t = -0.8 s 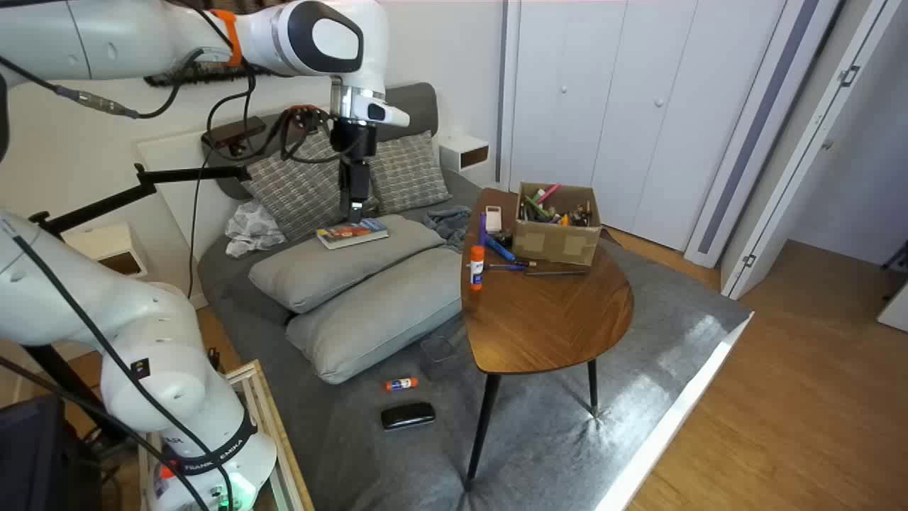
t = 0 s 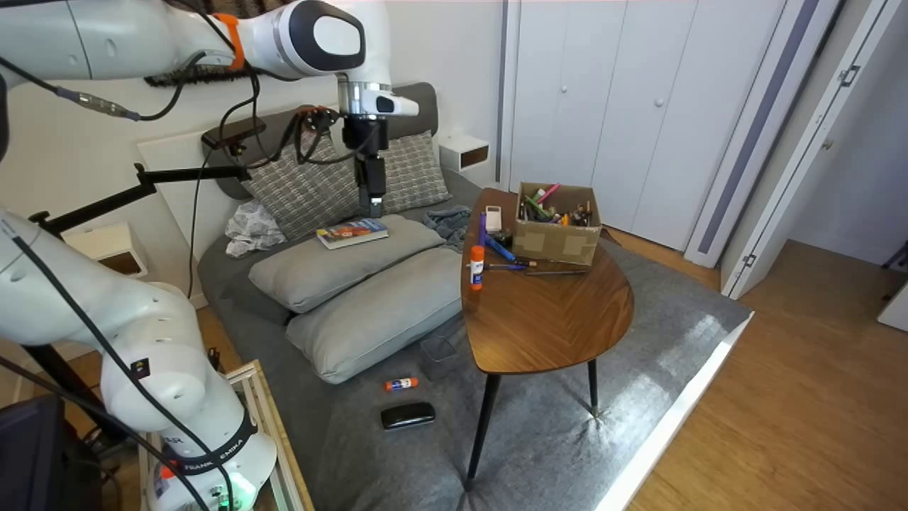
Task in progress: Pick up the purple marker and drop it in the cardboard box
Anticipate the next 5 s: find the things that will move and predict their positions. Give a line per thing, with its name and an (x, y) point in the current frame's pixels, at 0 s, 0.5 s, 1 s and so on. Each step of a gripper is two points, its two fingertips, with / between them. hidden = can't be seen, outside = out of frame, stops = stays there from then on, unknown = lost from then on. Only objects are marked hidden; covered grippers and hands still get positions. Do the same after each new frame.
purple marker: (482, 227) (482, 227) (482, 227) (482, 227) (482, 227) (484, 224) (494, 210) (504, 195) (508, 177) (535, 174) (562, 170)
robot gripper: (376, 216)/(365, 209) (417, 213)/(406, 205) (459, 210)/(447, 202) (479, 213)/(467, 204) (485, 220)/(473, 212) (491, 222)/(480, 214) (497, 202)/(491, 196) (504, 182)/(501, 179) (506, 166)/(504, 163) (534, 164)/(531, 161) (562, 161)/(558, 158)

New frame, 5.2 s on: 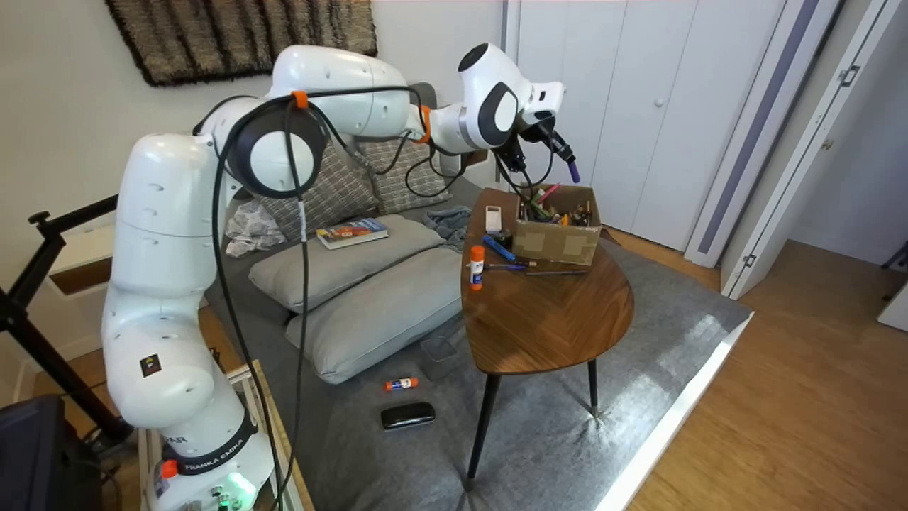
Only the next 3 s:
robot gripper: (573, 160)/(569, 158) (570, 173)/(562, 169) (566, 186)/(555, 180) (542, 183)/(533, 176) (519, 180)/(510, 172) (496, 177)/(488, 169) (474, 174)/(466, 167)

